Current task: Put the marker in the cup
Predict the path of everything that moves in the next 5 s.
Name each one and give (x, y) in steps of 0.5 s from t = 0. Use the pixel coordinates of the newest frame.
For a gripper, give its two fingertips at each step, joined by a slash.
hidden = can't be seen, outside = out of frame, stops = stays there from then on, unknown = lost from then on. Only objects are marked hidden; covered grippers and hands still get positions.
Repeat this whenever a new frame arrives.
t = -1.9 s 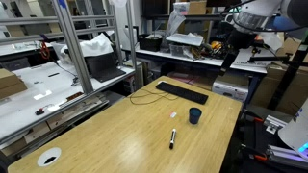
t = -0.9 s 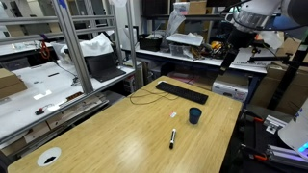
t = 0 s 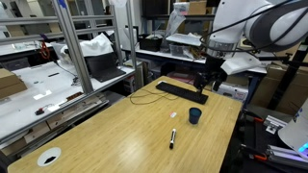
gripper: (213, 89)/(199, 94) (197, 104)/(179, 106) (186, 119)/(168, 120) (180, 126)/(163, 126) (180, 129)/(162, 131) (177, 130)/(160, 130) (180, 136)/(164, 132) (180, 140)/(164, 135) (181, 146)/(165, 141) (177, 146)/(168, 143) (172, 145)/(169, 144)

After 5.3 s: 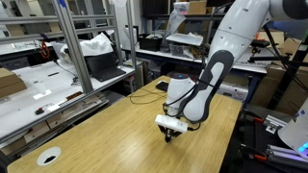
black and white marker: (169, 135) (169, 117) (177, 109) (185, 107) (191, 107) (195, 108) (197, 108) (196, 113) stops
gripper: (169, 140)/(166, 139) (168, 121)/(165, 120) (177, 114)/(174, 112) (185, 112)/(182, 110) (190, 113)/(187, 111) (193, 109)/(191, 107) (195, 113)/(192, 111) (196, 116)/(188, 111) (199, 117)/(185, 108) (200, 126)/(185, 118) (199, 119)/(184, 113)

